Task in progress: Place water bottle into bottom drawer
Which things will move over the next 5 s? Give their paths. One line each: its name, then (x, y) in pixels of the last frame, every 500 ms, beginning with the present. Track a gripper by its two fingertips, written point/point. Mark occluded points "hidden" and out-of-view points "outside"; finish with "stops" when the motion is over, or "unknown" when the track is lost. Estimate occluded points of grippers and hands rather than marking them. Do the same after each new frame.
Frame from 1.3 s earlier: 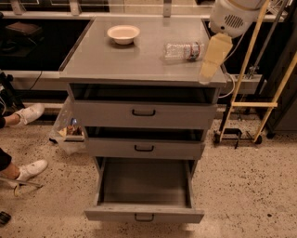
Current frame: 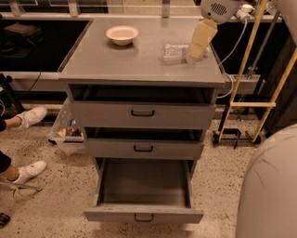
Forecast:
robot gripper with taped fingers: (190, 61)/(197, 26) (190, 64)/(195, 33) (184, 65)/(190, 37) (179, 66)/(184, 40) (177, 65)/(183, 40) (173, 66)/(179, 43) (171, 67)/(177, 47) (172, 65)/(177, 50) (174, 63)/(176, 53) (176, 60)/(178, 51) (178, 56)/(180, 49)

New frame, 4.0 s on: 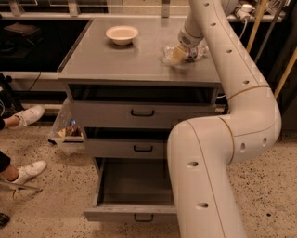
clear plastic water bottle: (185, 53) (185, 52) (185, 50) (189, 45) (203, 34) (217, 23) (218, 22) (212, 27) (207, 35) (200, 46) (183, 81)
robot gripper with taped fingers: (174, 63)/(176, 53) (176, 60)/(178, 51) (178, 56)/(180, 49) (184, 51)/(186, 44) (198, 39)/(200, 32) (212, 28)/(213, 20) (214, 28)/(215, 19) (209, 33)/(210, 24) (205, 42)/(205, 32) (198, 54)/(198, 43) (178, 86)/(179, 78)

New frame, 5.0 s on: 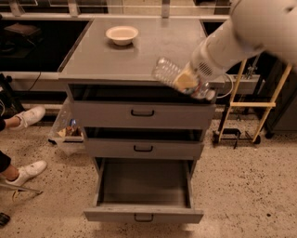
clear plastic water bottle: (183, 81) (155, 126) (146, 144) (145, 149) (146, 163) (147, 179) (148, 186) (152, 188) (155, 189) (157, 188) (158, 187)
robot gripper with taped fingers: (178, 86)/(179, 78) (152, 131)/(154, 124) (142, 148)/(145, 142) (142, 152)/(144, 146) (143, 166)/(145, 161) (144, 181)/(147, 176) (145, 188)/(148, 183) (150, 191)/(152, 185) (153, 191)/(155, 186) (155, 190)/(157, 185) (157, 189)/(158, 184)

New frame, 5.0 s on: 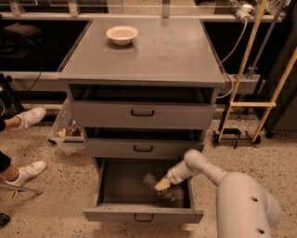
clear plastic water bottle: (158, 187) (155, 190) (153, 192) stops
robot gripper with taped fingers: (157, 189)/(158, 184) (156, 192)/(157, 183) (155, 194)/(155, 182) (156, 192)/(156, 178) (158, 185)/(158, 170) (159, 181)/(158, 166) (163, 180)/(162, 165) (168, 176)/(167, 161) (170, 173)/(170, 158) (173, 175)/(173, 159) (171, 180)/(175, 162)

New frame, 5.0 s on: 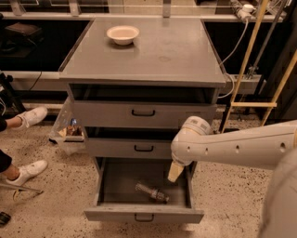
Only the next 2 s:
robot gripper with taped fingers: (171, 180)/(175, 162) (172, 188)/(180, 167) (184, 180)/(193, 155) (202, 164)/(211, 134) (220, 148)/(229, 114)

